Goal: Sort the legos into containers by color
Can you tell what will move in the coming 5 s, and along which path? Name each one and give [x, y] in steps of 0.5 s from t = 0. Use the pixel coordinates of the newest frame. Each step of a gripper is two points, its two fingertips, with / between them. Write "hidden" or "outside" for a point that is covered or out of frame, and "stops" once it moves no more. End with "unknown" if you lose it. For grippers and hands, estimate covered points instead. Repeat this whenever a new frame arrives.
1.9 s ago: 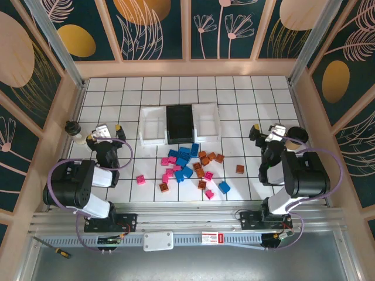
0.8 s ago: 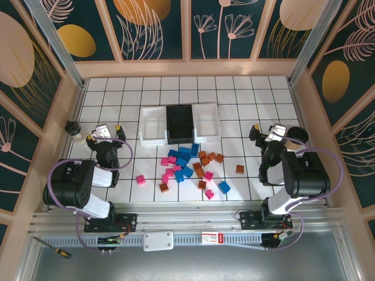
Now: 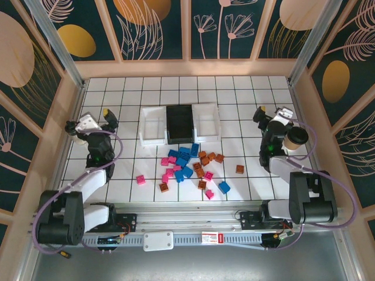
white plastic bin: [153, 126] [153, 126] [153, 126] [154, 125] [156, 121] stops
robot's left gripper: [84, 122]/[103, 111] [101, 122]/[112, 110] [121, 126]/[133, 116] [124, 128]/[136, 119] [125, 128]/[137, 119] [129, 131]/[142, 122] [129, 134]/[142, 125] [129, 133]/[142, 125] [130, 136]/[142, 126] [128, 142]/[141, 133] [129, 159]/[141, 152]
robot's right gripper: [265, 108]/[285, 117] [244, 119]/[258, 129] [216, 120]/[227, 122] [216, 120]/[221, 120] [217, 118]/[226, 120] [224, 128]/[238, 132] [237, 156]/[250, 162] [236, 168]/[246, 172] [229, 156]/[233, 157] [204, 117]/[210, 118] [202, 120]/[213, 121]

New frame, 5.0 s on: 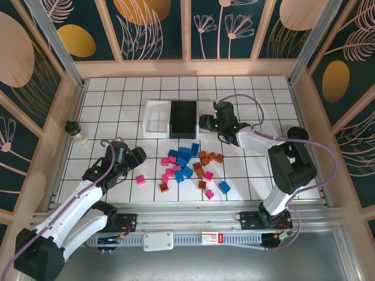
pink lego brick: [141, 180] hidden hidden hidden [161, 125] hidden hidden hidden hidden [163, 118] [163, 118]
robot's left gripper: [129, 160]/[141, 152] [132, 179]/[145, 175] [139, 177]/[145, 175] [145, 153]/[152, 151] [152, 116]/[159, 115] [151, 113]/[164, 110] [144, 130]/[161, 124] [141, 135]/[158, 128] [140, 136]/[157, 128] [137, 140]/[154, 133] [138, 148]/[154, 141]
robot's right gripper: [202, 120]/[213, 121] [207, 126]/[217, 128] [211, 128]/[221, 130] [215, 129]/[225, 131] [217, 133]/[227, 136] [216, 144]/[226, 146] [217, 169]/[228, 171] [215, 184]/[228, 184] [218, 184]/[224, 184] [185, 124]/[191, 123] [178, 115]/[190, 115]

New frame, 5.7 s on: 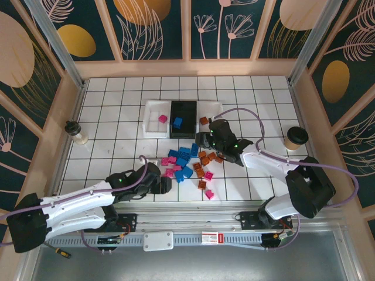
robot's left gripper: [154, 182]/[168, 182] [154, 187]/[169, 189] [155, 187]/[166, 188] [159, 183]/[167, 184] [164, 168]/[170, 169] [199, 118]/[205, 118] [210, 108]/[220, 109] [196, 107]/[216, 108] [168, 127]/[187, 127] [144, 145]/[164, 143] [136, 154]/[156, 150]
robot's right gripper: [199, 136]/[211, 136] [200, 135]/[212, 135] [201, 137]/[213, 137] [202, 137]/[214, 138] [209, 137]/[220, 138] [216, 144]/[227, 146] [215, 157]/[226, 158] [204, 182]/[215, 181] [208, 195]/[216, 193] [201, 177]/[205, 176] [163, 124]/[167, 123]

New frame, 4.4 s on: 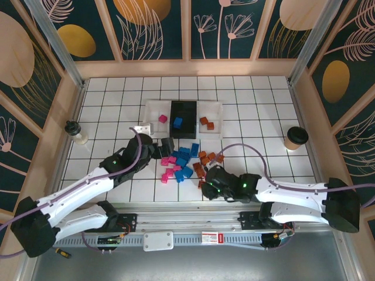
pink lego brick: [165, 179] [165, 179] [165, 179] hidden hidden hidden hidden [158, 126] stops
robot's left gripper: [150, 141]/[170, 139] [136, 153]/[156, 149] [138, 156]/[158, 152] [154, 168]/[169, 168] [160, 177]/[169, 178] [163, 175]/[166, 175] [153, 120]/[157, 119] [154, 116]/[163, 114] [151, 114]/[170, 110] [145, 136]/[163, 132] [143, 140]/[161, 136]
robot's right gripper: [204, 188]/[208, 187] [172, 131]/[175, 130] [152, 115]/[162, 113] [174, 128]/[184, 126] [189, 138]/[200, 137] [193, 140]/[203, 139] [198, 143]/[208, 142] [203, 149]/[214, 148] [204, 169]/[215, 168] [199, 187]/[210, 184] [194, 184]/[205, 182]

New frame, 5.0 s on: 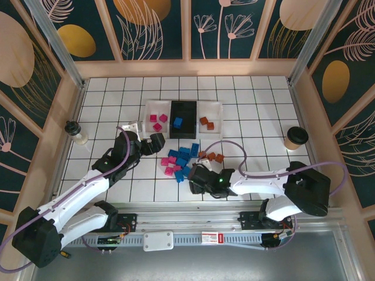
blue lego brick: [179, 176] [179, 176] [179, 176] [179, 176] [179, 176] hidden hidden hidden [185, 134] hidden [186, 118]
robot's left gripper: [143, 140]/[161, 136] [143, 140]/[161, 136] [144, 146]/[161, 143] [150, 153]/[165, 151] [166, 176]/[177, 178] [172, 177]/[185, 181] [176, 173]/[184, 176] [174, 173]/[180, 175] [179, 135]/[184, 136] [184, 116]/[187, 116] [176, 104]/[195, 105]
robot's right gripper: [194, 184]/[205, 182] [200, 182]/[205, 180] [208, 126]/[213, 126] [204, 118]/[215, 119] [206, 128]/[217, 128] [210, 131]/[221, 132] [211, 133]/[223, 133] [212, 135]/[223, 135] [214, 137]/[225, 137] [216, 141]/[227, 142] [211, 150]/[223, 150]

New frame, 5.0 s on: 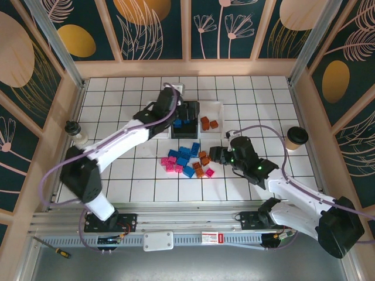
pink lego brick: [209, 173] hidden hidden hidden hidden hidden [160, 121] stops
robot's left gripper: [176, 104]/[195, 105] [155, 136]/[174, 136] [152, 140]/[170, 139] [151, 142]/[170, 141] [146, 144]/[165, 141] [136, 154]/[155, 150] [135, 159]/[154, 155] [147, 161]/[161, 159] [160, 161]/[169, 161] [159, 162]/[167, 161] [147, 160]/[158, 158]
robot's right gripper: [212, 150]/[223, 150] [208, 173]/[219, 172] [206, 173]/[216, 171] [205, 170]/[215, 167] [207, 165]/[213, 164] [173, 126]/[178, 125] [154, 113]/[163, 111] [167, 123]/[177, 121] [188, 141]/[198, 140] [189, 139]/[199, 137] [191, 138]/[201, 137]

